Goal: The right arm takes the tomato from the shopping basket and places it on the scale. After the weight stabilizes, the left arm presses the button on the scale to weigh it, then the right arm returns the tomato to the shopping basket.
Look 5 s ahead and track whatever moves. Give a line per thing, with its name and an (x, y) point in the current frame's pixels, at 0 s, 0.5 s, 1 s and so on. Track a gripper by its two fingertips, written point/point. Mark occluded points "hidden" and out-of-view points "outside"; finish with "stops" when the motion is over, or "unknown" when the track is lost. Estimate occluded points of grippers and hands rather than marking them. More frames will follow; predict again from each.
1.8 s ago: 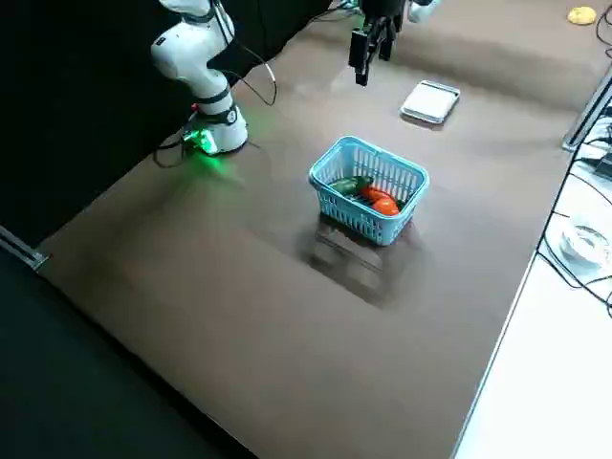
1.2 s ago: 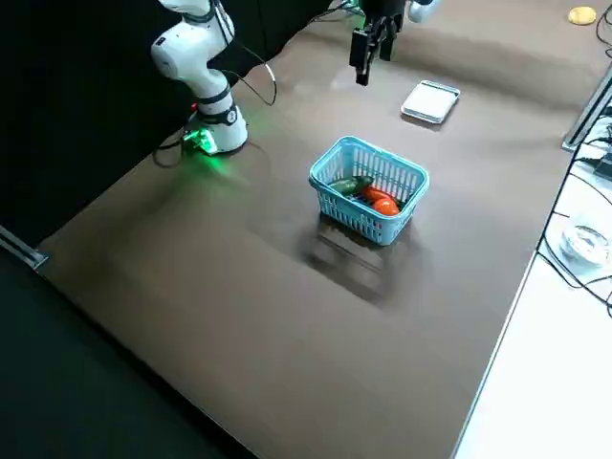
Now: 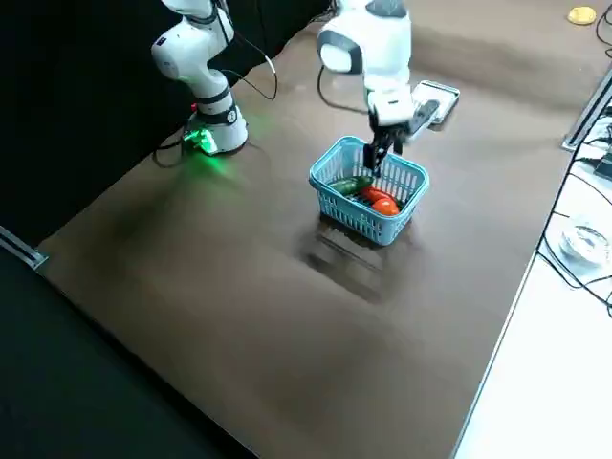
red tomato: (384, 209) (384, 209) (385, 209) (385, 208) (386, 208) (387, 201) (387, 171) (396, 126) (420, 91) hidden hidden
robot's right gripper: (378, 173)/(397, 152) (372, 201)/(396, 183) (370, 206)/(395, 191) (372, 213)/(397, 198) (376, 215)/(395, 203) (376, 211)/(395, 199) (370, 174)/(391, 163) (384, 127)/(400, 113) (414, 94)/(424, 77) (422, 92)/(429, 71) (422, 92)/(428, 71)

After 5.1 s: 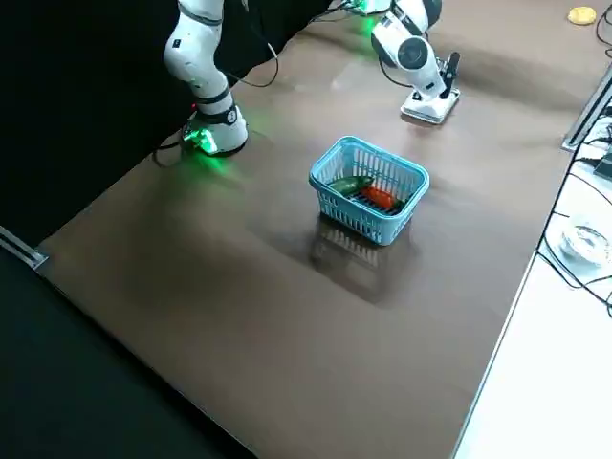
robot's left gripper: outside outside outside outside outside outside outside outside (465, 16)/(465, 16) (459, 37)/(459, 37) (449, 60)/(449, 60)
robot's right gripper: (422, 93)/(427, 72) (425, 101)/(429, 81) (427, 103)/(430, 83) (427, 104)/(430, 83) (427, 107)/(430, 83) (426, 109)/(430, 82) (425, 113)/(428, 86) (430, 115)/(433, 87) (431, 116)/(435, 89) (451, 121)/(453, 90) (458, 125)/(451, 97)

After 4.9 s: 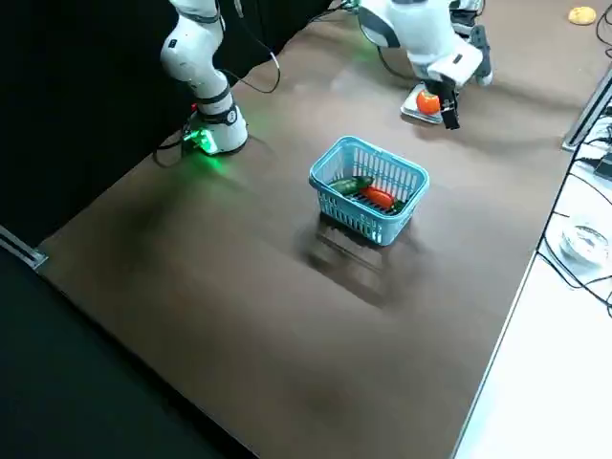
robot's left gripper: (452, 55)/(452, 55) (443, 68)/(444, 68) (440, 78)/(441, 78) (437, 81)/(438, 81) (437, 83)/(437, 83) (436, 83)/(437, 83) (438, 83)/(438, 83) (460, 49)/(464, 50) (495, 6)/(517, 7) outside outside
robot's right gripper: (456, 125)/(452, 94) (442, 116)/(435, 89) (394, 93)/(409, 68) (379, 85)/(399, 64) (374, 84)/(397, 62) (368, 82)/(389, 59) stops

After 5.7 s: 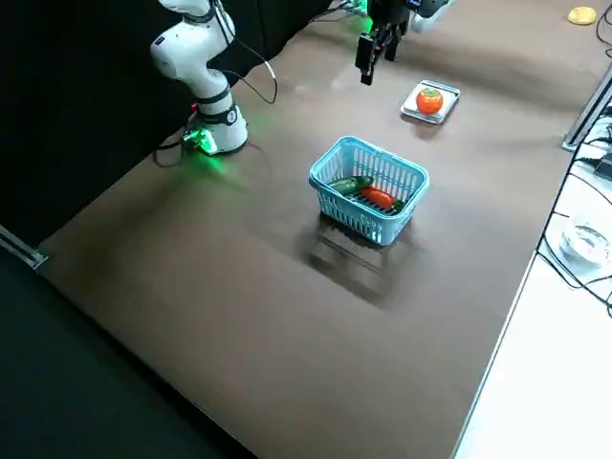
robot's right gripper: (368, 82)/(388, 60) (368, 82)/(388, 60) (368, 82)/(389, 59) (418, 65)/(434, 32) (425, 90)/(436, 60) (425, 109)/(432, 81) (424, 116)/(430, 89) (422, 118)/(429, 92) (423, 117)/(429, 91) (426, 112)/(430, 92) (433, 112)/(437, 92)

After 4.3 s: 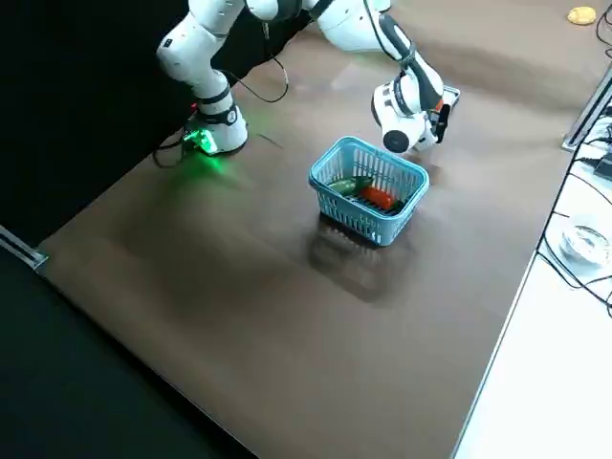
red tomato: (429, 101) hidden hidden hidden hidden (389, 163) (385, 177) (380, 194) (379, 199) (380, 201) (381, 205)
robot's right gripper: (425, 114)/(430, 90) (429, 113)/(433, 93) (436, 109)/(441, 89) (439, 109)/(447, 85) (413, 130)/(423, 112) (383, 165)/(396, 149) (375, 186)/(387, 171) (369, 203)/(381, 188) (368, 203)/(380, 188) (368, 204)/(381, 187) (369, 203)/(384, 184)

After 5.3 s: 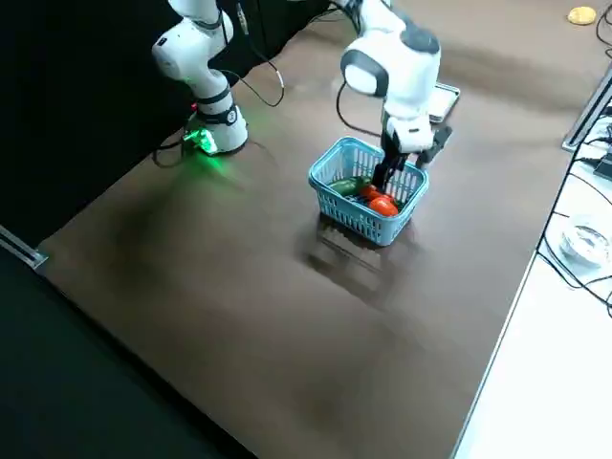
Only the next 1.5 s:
robot's right gripper: (382, 190)/(399, 168) (386, 134)/(406, 111) (381, 90)/(400, 67) (369, 73)/(390, 49)

